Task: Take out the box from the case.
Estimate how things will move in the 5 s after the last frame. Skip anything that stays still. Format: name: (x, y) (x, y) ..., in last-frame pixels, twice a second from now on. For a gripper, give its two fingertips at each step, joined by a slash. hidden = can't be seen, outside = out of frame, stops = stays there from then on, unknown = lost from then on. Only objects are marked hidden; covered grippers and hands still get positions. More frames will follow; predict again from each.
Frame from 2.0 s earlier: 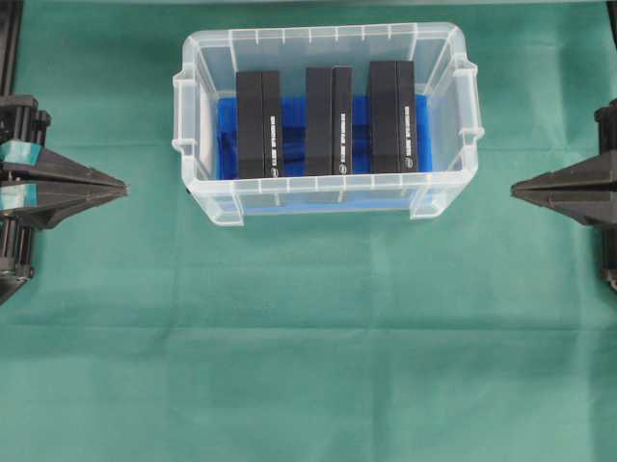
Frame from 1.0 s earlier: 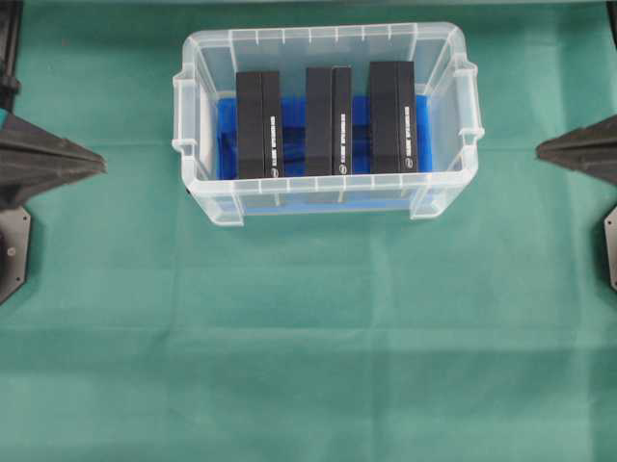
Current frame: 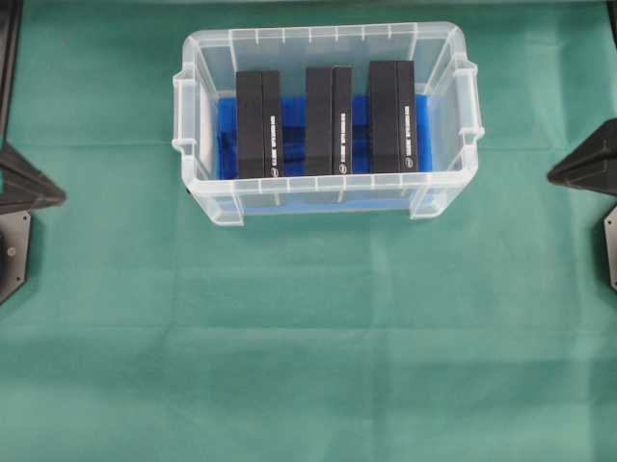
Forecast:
left gripper: (65, 195)/(65, 201) outside outside outside outside (49, 127)/(0, 122) (56, 120)/(0, 115) (61, 115)/(0, 111) (63, 115)/(0, 111) stops
right gripper: (548, 174)/(549, 180) outside (590, 219)/(615, 188) (588, 190)/(615, 163) (585, 143)/(615, 124) (582, 112)/(615, 98) (577, 103)/(615, 91) (573, 98)/(615, 87) (568, 97)/(615, 88) (560, 95)/(615, 87) (473, 94)/(563, 88)

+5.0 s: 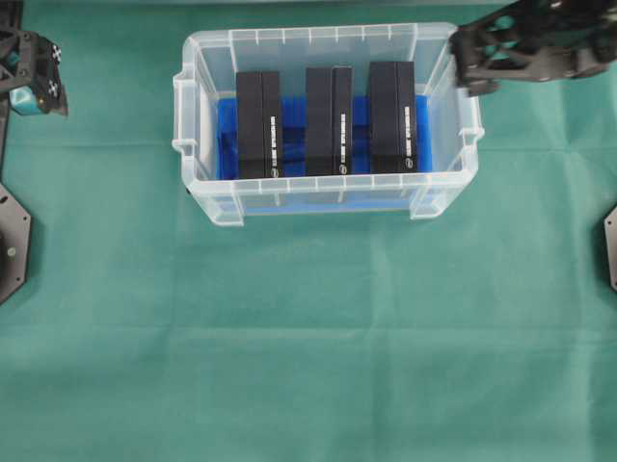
right gripper: (474, 94)/(565, 88) (362, 102)/(449, 95) (307, 107)/(396, 101) (294, 110)/(382, 104) (293, 112)/(380, 106) (292, 114)/(379, 108) (292, 119)/(376, 113) (294, 127)/(371, 121) (292, 130)/(368, 125) (292, 135)/(364, 130) (297, 135)/(363, 131)

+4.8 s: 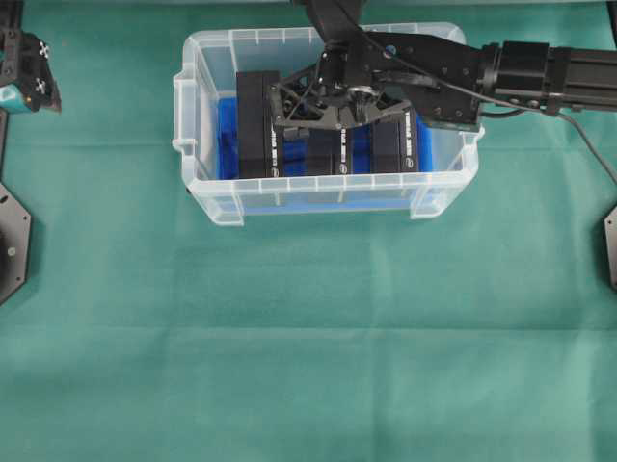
black rectangular box: (330, 131) (335, 130) (337, 130) (342, 112) (347, 89) (352, 65) (361, 52) (363, 48) (364, 46) (365, 73) (365, 145)
right gripper: (294, 136)/(363, 132) (301, 134)/(362, 131) (305, 134)/(362, 130) (309, 115)/(369, 111) (312, 90)/(378, 87) (315, 64)/(387, 61) (322, 52)/(398, 50) (325, 49)/(400, 47) (325, 48)/(401, 45) (326, 75)/(402, 72) (326, 147)/(403, 144)

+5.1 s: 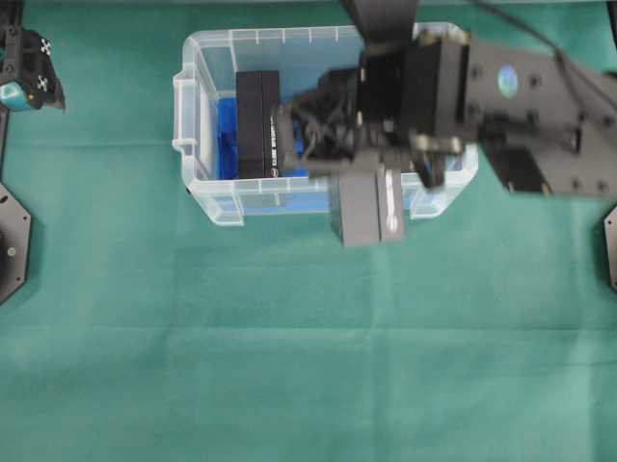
black rectangular box: (365, 159) (353, 262) (345, 327) (344, 340) (338, 345) (336, 338) (337, 347) (337, 347) (337, 343) stops
right gripper: (326, 161)/(403, 158) (316, 267)/(391, 261) (310, 334)/(384, 325) (309, 346)/(381, 336) (306, 348)/(371, 339) (307, 339)/(365, 330) (308, 347)/(366, 340) (308, 347)/(366, 340) (297, 337)/(374, 329) (292, 324)/(379, 316) (293, 313)/(384, 303)

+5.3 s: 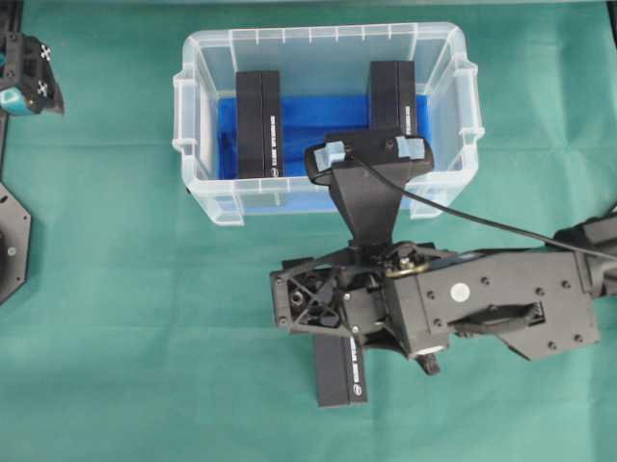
left gripper: (63, 114)/(0, 109) (63, 114)/(0, 109) (60, 116)/(0, 111) (59, 116)/(0, 112) (59, 118)/(0, 113) (60, 119)/(0, 115) (60, 119)/(0, 115) (60, 119)/(0, 115) (60, 120)/(0, 115) (75, 119)/(9, 114) (145, 110)/(58, 107)
right gripper: (294, 308)/(388, 297) (310, 306)/(405, 295) (415, 303)/(507, 295) (520, 302)/(598, 296) (539, 254)/(615, 249) (535, 193)/(615, 189) (544, 128)/(615, 121) (550, 107)/(615, 101) stops

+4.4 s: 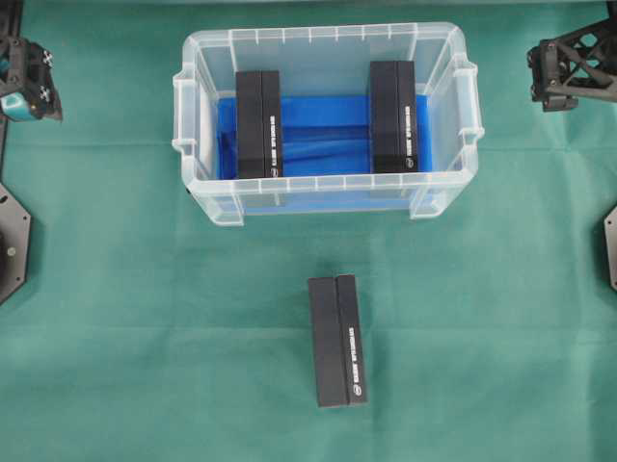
left gripper: (62, 120)/(0, 115) (132, 111)/(49, 109) (203, 103)/(97, 102) (289, 105)/(177, 102) (300, 113)/(188, 109) (298, 115)/(187, 110) (295, 120)/(188, 117) (292, 128)/(192, 125) (290, 133)/(197, 131) (294, 136)/(205, 134) (297, 139)/(212, 137)
right gripper: (550, 107)/(615, 101) (546, 105)/(615, 99) (543, 104)/(615, 98) (542, 101)/(615, 95) (545, 101)/(615, 95) (545, 101)/(615, 95) (545, 101)/(615, 95) (544, 101)/(615, 96) (543, 102)/(615, 96) stops

